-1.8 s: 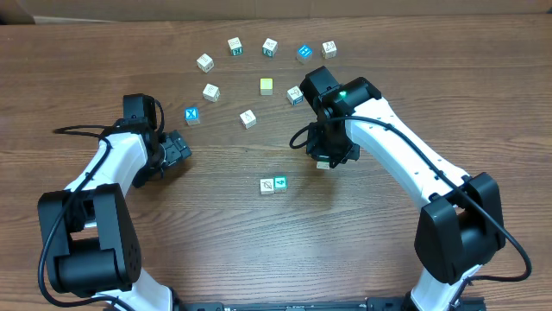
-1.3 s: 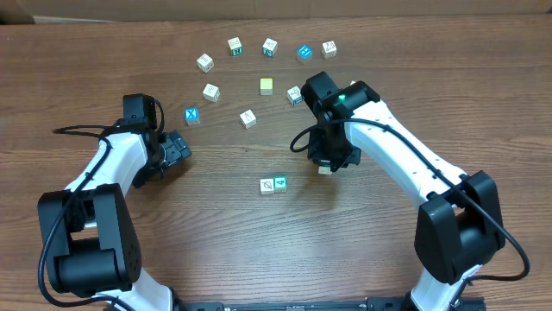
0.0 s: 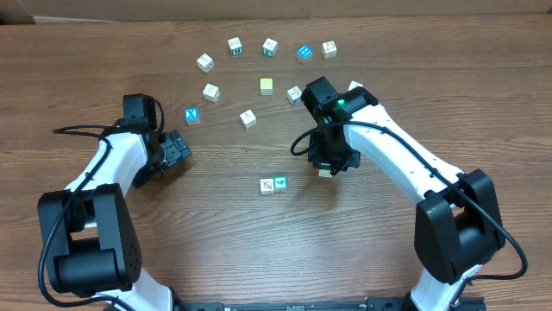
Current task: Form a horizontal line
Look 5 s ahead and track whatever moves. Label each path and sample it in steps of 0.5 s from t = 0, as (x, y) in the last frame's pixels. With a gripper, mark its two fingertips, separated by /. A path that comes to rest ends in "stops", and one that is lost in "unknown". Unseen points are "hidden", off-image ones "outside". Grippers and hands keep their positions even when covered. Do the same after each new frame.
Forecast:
robot's right gripper: (325, 165)/(332, 166) (325, 166)/(332, 166) (322, 161)/(329, 162) (321, 163)/(327, 164) (318, 163)/(324, 163) (318, 163)/(324, 163) (317, 163)/(324, 164) (316, 166)/(323, 166) (316, 165)/(322, 166) (315, 167)/(325, 167) (307, 167)/(332, 168)

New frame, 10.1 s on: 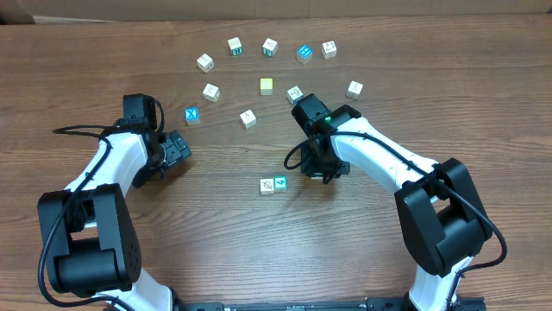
green number 7 block: (317, 172) (317, 172) (316, 172) (316, 173) (313, 174) (309, 176) (307, 178) stops
robot's right gripper: (315, 172)/(324, 173) (314, 173)/(323, 173) (314, 173)/(323, 173) (312, 173)/(324, 173) (313, 174)/(322, 173) (306, 177)/(315, 177) (302, 180)/(310, 180) (297, 179)/(313, 179) (298, 166)/(315, 167) (304, 161)/(320, 164) (314, 170)/(330, 173)

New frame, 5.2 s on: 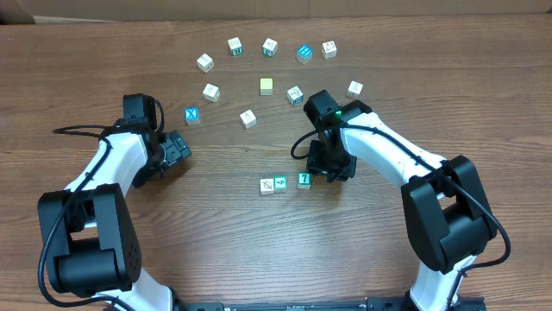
green number 7 block: (304, 180) (304, 180) (304, 180) (304, 180) (304, 180) (300, 180) (297, 181) (295, 181) stops
robot's right gripper: (317, 174)/(332, 177) (320, 172)/(331, 175) (324, 175)/(329, 176) (323, 180)/(323, 180) (318, 180)/(318, 180) (311, 182)/(311, 182) (307, 182)/(307, 182) (306, 182)/(306, 182) (304, 185)/(304, 185) stops

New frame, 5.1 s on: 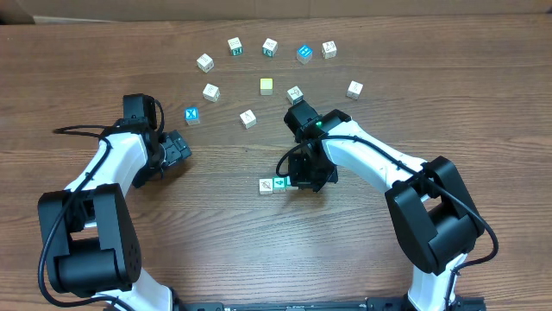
robot's right gripper: (303, 186)/(303, 186) (308, 166)/(308, 166) (294, 163)/(294, 163) (292, 168)/(292, 168) (292, 170)/(292, 170) (292, 171)/(292, 171) (294, 164)/(295, 164) (305, 153)/(311, 154) stops

